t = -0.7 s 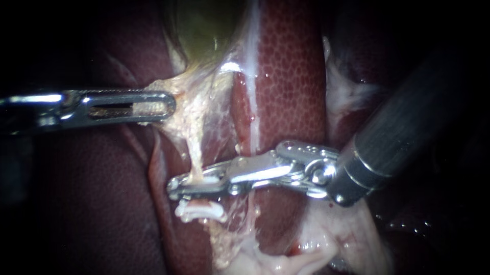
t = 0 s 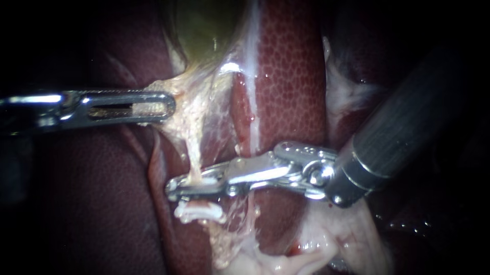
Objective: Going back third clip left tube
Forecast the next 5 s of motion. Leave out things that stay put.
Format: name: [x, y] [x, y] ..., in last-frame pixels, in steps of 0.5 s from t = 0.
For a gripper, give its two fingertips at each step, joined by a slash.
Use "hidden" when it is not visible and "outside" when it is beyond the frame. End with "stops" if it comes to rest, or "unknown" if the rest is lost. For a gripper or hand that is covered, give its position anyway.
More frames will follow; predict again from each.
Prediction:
white surgical clip: [194, 185] [200, 177] [206, 170] [204, 166] [199, 164] [195, 165] [196, 168] [197, 172] [199, 173] [201, 173] [210, 173]
white surgical clip: [200, 209] [204, 205] [208, 201] [207, 199] [204, 197] [202, 197] [203, 198] [203, 201] [205, 202] [206, 202] [213, 201]
white surgical clip: [202, 215] [206, 212] [210, 208] [209, 205] [207, 204] [205, 203] [206, 205] [208, 209] [209, 210] [211, 210] [217, 210]
yellowish cystic duct: [195, 159] [200, 158] [205, 157] [204, 157] [201, 156] [197, 156] [197, 157] [197, 159] [198, 159] [200, 159] [209, 160]
left gripper: [175, 106]/[174, 102] [175, 107]/[173, 103] [175, 108]/[173, 104] [175, 108]/[174, 104] [176, 108]/[174, 104] [176, 108]/[174, 104] [175, 108]/[173, 105] [174, 108]/[172, 105] [175, 108]/[174, 105] [177, 108]/[175, 105] [198, 114]/[196, 111]
right gripper: [168, 183]/[168, 195] [182, 170]/[179, 194] [196, 158]/[190, 193] [192, 154]/[187, 193] [185, 153]/[181, 193] [179, 150]/[179, 190] [188, 148]/[190, 188] [229, 143]/[234, 186] [258, 138]/[265, 185] [283, 133]/[292, 185] [286, 132]/[294, 185]

